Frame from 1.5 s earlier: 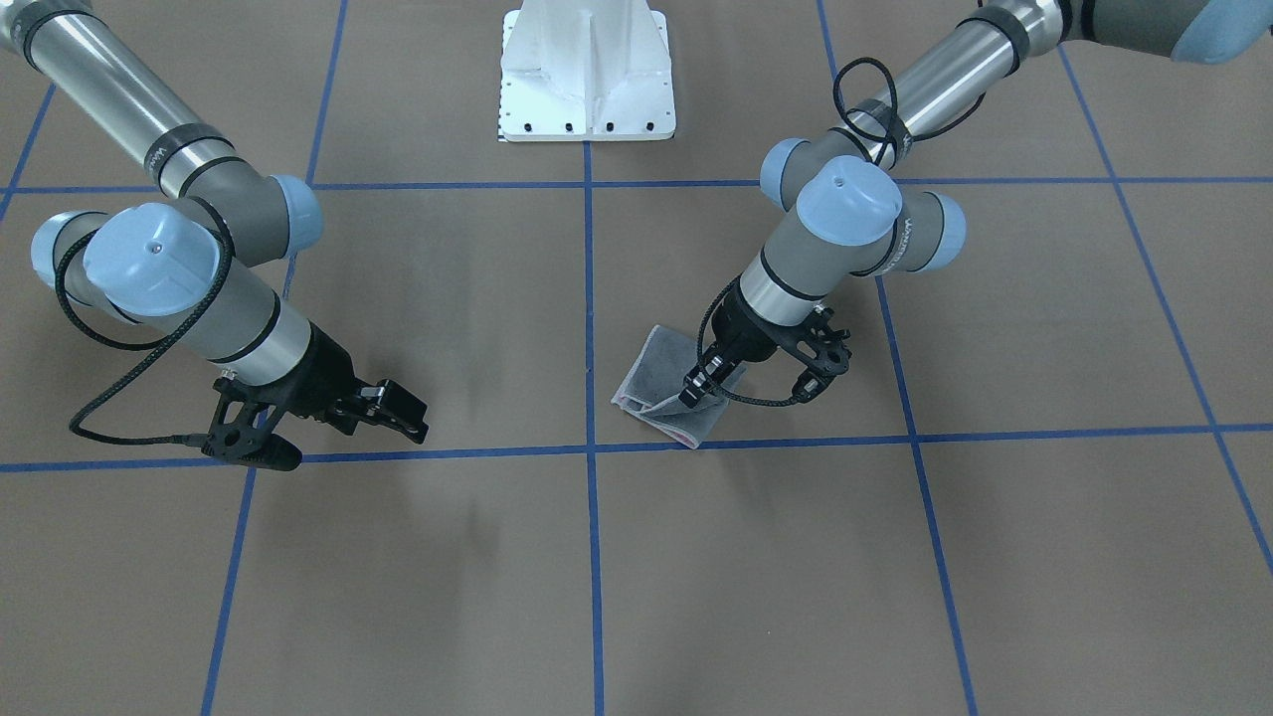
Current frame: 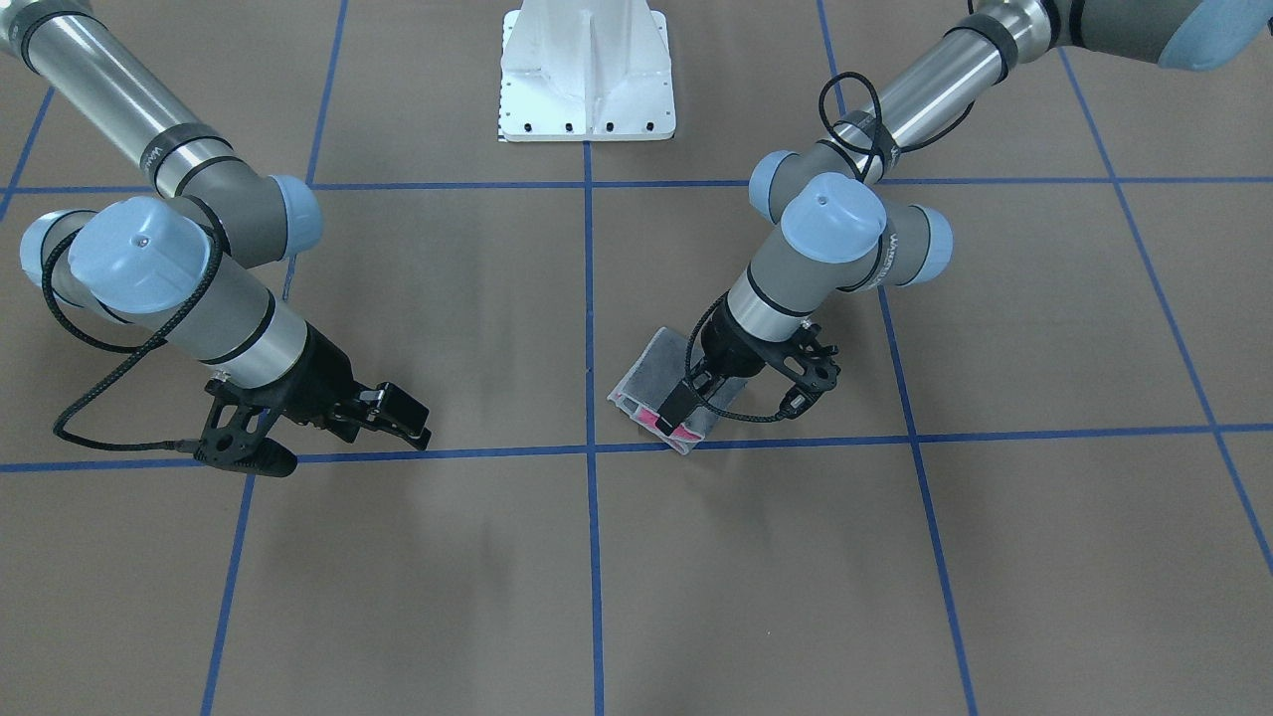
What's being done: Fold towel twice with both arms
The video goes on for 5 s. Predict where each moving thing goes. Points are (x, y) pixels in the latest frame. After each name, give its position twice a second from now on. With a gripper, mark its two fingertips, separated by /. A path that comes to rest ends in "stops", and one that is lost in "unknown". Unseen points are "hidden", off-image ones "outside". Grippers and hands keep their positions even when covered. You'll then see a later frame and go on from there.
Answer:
robot's left gripper: (699, 398)/(660, 434) (697, 424)/(657, 462) (716, 453)/(676, 494) (726, 470)/(682, 510) (871, 533)/(809, 569) (1064, 557)/(980, 587) outside/(1193, 502) outside outside outside outside
robot's right gripper: (424, 445)/(358, 439) (413, 452)/(346, 446) (407, 456)/(340, 450) (380, 468)/(311, 463) (243, 505)/(156, 506) (24, 515)/outside outside outside outside outside outside

